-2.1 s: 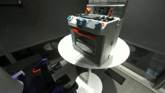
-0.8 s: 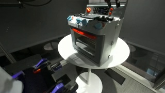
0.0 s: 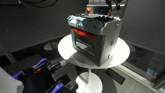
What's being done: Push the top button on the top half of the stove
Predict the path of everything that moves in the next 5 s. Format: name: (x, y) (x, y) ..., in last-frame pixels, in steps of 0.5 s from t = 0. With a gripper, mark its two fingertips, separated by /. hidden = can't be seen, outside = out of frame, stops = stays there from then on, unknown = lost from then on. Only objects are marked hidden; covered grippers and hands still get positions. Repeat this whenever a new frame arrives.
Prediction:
black robot gripper: (111, 10)/(119, 9) (111, 10)/(119, 10) (111, 10)/(119, 10) (111, 9)/(119, 9) (111, 7)/(119, 7) (108, 5)/(116, 5) (103, 4)/(112, 3) (96, 3)/(105, 1) (90, 3)/(98, 0) (85, 2)/(93, 0) (77, 1)/(86, 0)

